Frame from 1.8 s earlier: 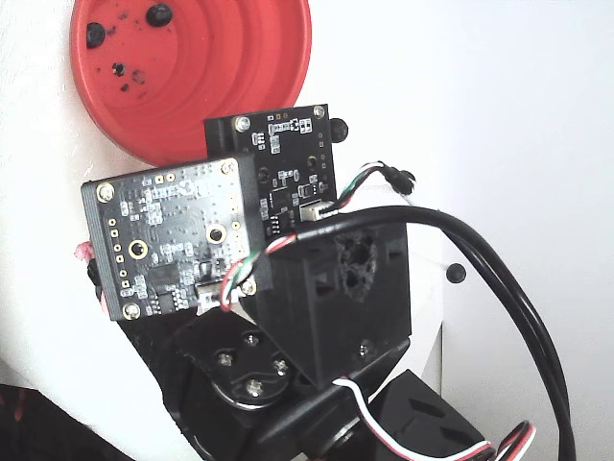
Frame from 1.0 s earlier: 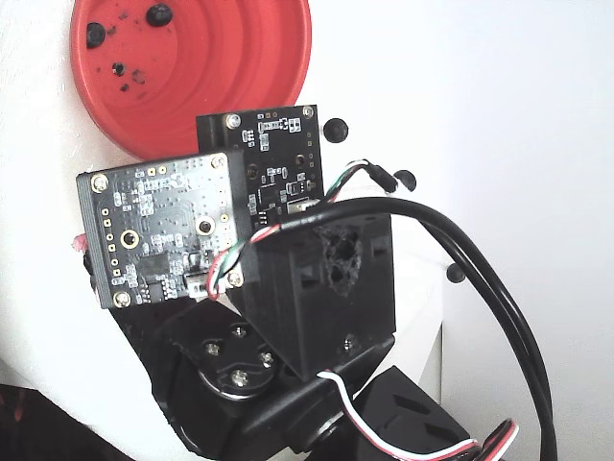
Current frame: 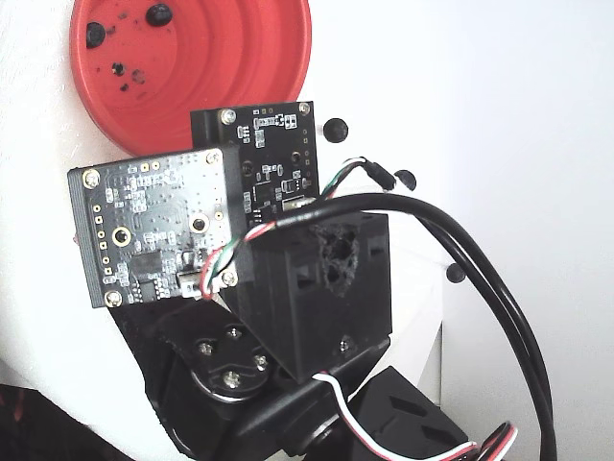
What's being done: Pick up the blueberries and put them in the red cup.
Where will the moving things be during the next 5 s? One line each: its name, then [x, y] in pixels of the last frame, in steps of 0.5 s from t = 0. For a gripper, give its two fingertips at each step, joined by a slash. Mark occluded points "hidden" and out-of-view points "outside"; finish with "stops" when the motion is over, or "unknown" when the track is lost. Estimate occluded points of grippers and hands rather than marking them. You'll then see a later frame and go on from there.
blueberry: hidden hidden hidden hidden hidden [173, 14] [114, 10] stops
black gripper with pink fingertips: [92, 238]/[132, 245] [99, 226]/[141, 232] [121, 206]/[165, 213] [161, 174]/[209, 181] [201, 141]/[252, 149] [200, 132]/[272, 141] [218, 136]/[290, 146] [274, 134]/[334, 144] [298, 175]/[353, 184] [351, 206]/[401, 216] [368, 221]/[413, 231]

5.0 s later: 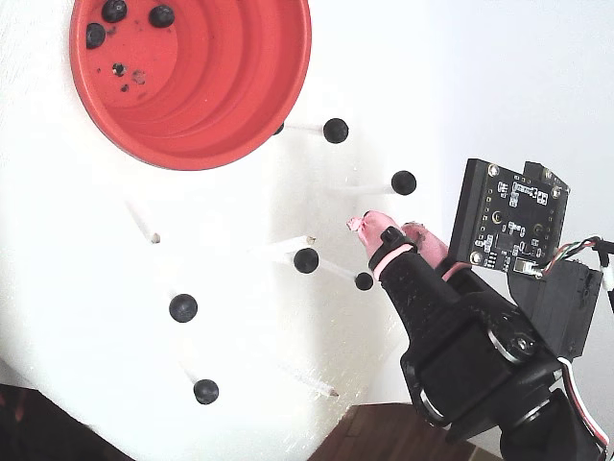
black gripper with pink fingertips: [368, 221]/[413, 231] [333, 212]/[379, 222] [332, 187]/[378, 199] [330, 163]/[377, 179] [323, 144]/[371, 164] [317, 129]/[366, 150] [311, 118]/[359, 138] [302, 114]/[348, 133] stops

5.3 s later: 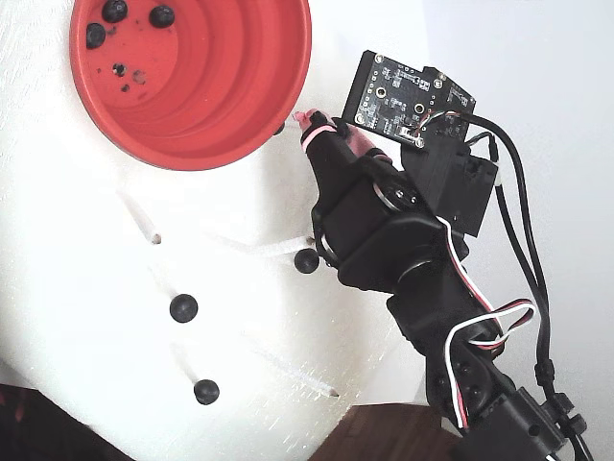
blueberry: [337, 130] [347, 134] [358, 135] [368, 137] [353, 128] [337, 120] [278, 110] [141, 64] [136, 14] stops
black gripper with pink fingertips: [307, 116]/[346, 131] [317, 121]/[357, 136] [326, 122]/[368, 138] [335, 124]/[380, 140] [316, 115]/[365, 131] [297, 107]/[350, 121] [267, 102]/[324, 116] [228, 101]/[293, 118] [244, 111]/[308, 128] [274, 140]/[332, 155] [289, 158]/[342, 173]

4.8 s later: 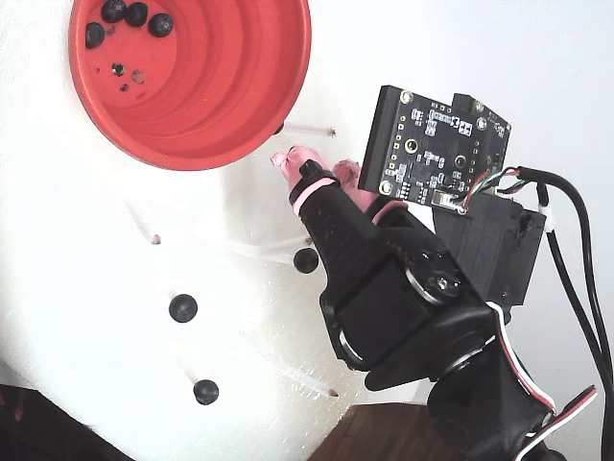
black gripper with pink fingertips: [293, 157]/[346, 172] [284, 160]/[336, 175] [275, 163]/[327, 178] [266, 166]/[317, 181] [263, 149]/[310, 168] [257, 135]/[304, 155] [243, 127]/[289, 146] [242, 120]/[287, 139] [246, 113]/[289, 133] [252, 109]/[291, 130] [254, 109]/[287, 127]

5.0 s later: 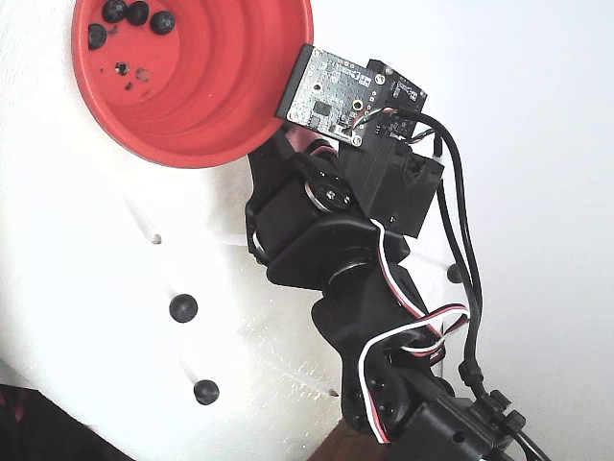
blueberry: hidden hidden hidden [291, 146] [317, 154] [342, 162] [345, 158] [312, 135] [280, 112] [173, 40] [110, 12]
black gripper with pink fingertips: [254, 109]/[287, 127] [259, 108]/[293, 126] [260, 121]/[298, 139] [261, 134]/[303, 152] [286, 142]/[329, 158] [311, 150]/[356, 164] [313, 146]/[359, 159] [279, 123]/[328, 138] [245, 101]/[297, 116] [224, 90]/[285, 106] [232, 85]/[299, 101]

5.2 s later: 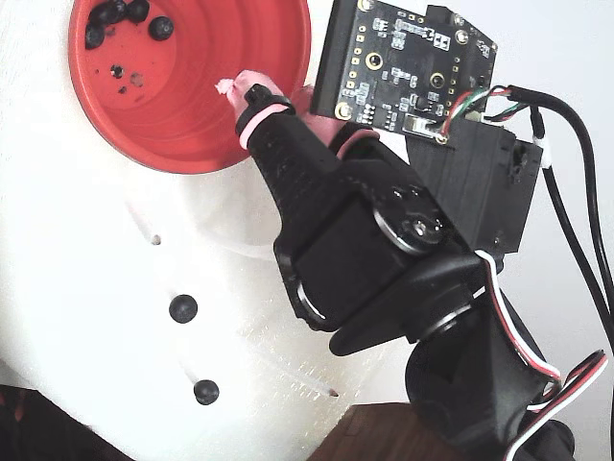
black gripper with pink fingertips: [243, 83]/[310, 100] [259, 118]/[322, 132] [281, 144]/[341, 155] [299, 170]/[357, 180] [316, 209]/[372, 216] [316, 252]/[370, 256] [308, 295]/[361, 294] [297, 319]/[349, 316] [275, 335]/[327, 331] [240, 337]/[292, 333] [222, 335]/[274, 331]

